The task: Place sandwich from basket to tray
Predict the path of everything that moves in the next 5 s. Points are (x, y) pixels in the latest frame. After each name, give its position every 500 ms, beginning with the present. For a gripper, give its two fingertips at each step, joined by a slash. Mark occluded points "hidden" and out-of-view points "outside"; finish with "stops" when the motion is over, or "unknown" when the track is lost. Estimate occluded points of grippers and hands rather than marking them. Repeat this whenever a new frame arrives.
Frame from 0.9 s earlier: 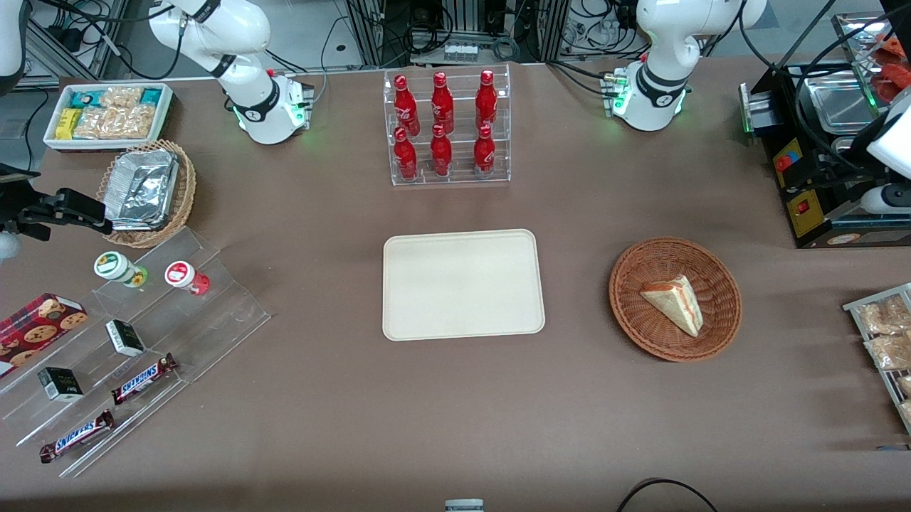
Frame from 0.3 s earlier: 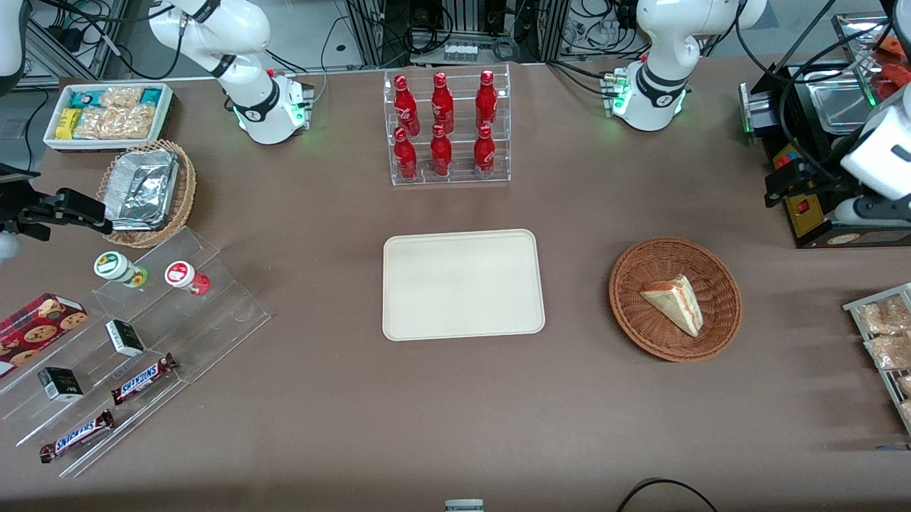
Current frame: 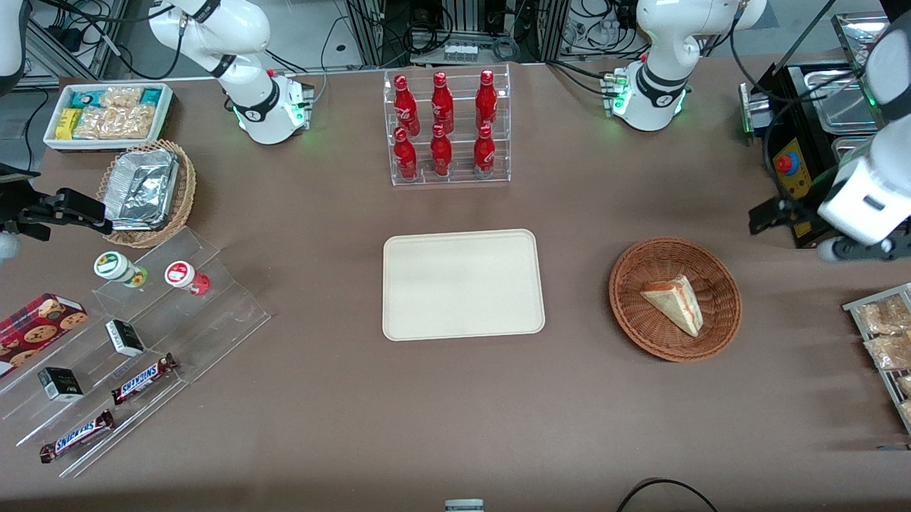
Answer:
triangular sandwich: (676, 303) (676, 303) (676, 303) (676, 303) (676, 303) (677, 302) (678, 300) (680, 298) (633, 299) (562, 300) (508, 297)
gripper: (753, 229)/(809, 226) (718, 278)/(763, 263) (692, 309)/(728, 287) (675, 317)/(708, 294) (669, 307)/(701, 285) (663, 302)/(692, 279) (666, 300)/(687, 283) (675, 293)/(683, 287) (664, 270)/(670, 267) (566, 278)/(573, 276) (486, 269)/(493, 268)

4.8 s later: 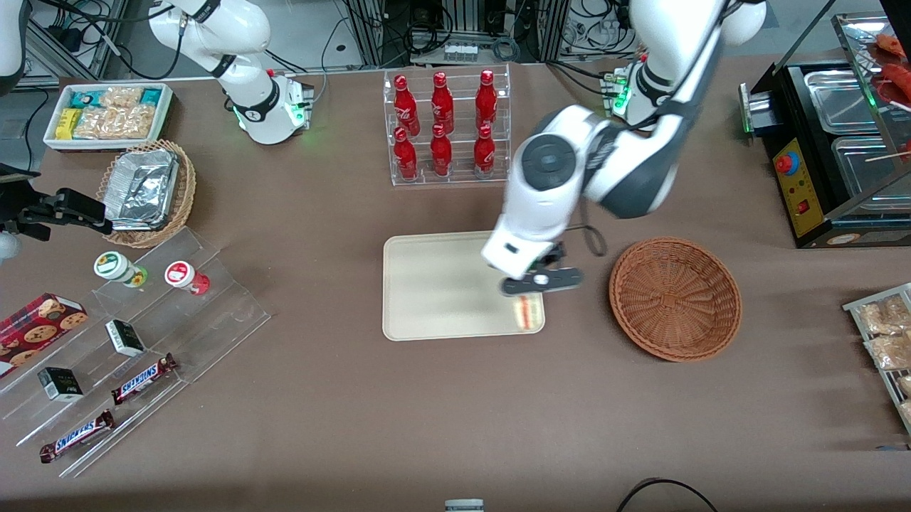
triangular sandwich: (524, 302) (491, 292) (458, 282) stops
gripper: (519, 273)/(526, 272) (463, 264)/(470, 264) (453, 262)/(459, 262) (451, 260)/(459, 260) (436, 262)/(470, 261) (461, 271)/(505, 264) (553, 249)/(604, 235) (642, 218)/(697, 206) (741, 193)/(802, 184) (772, 188)/(835, 181) (770, 186)/(832, 185)

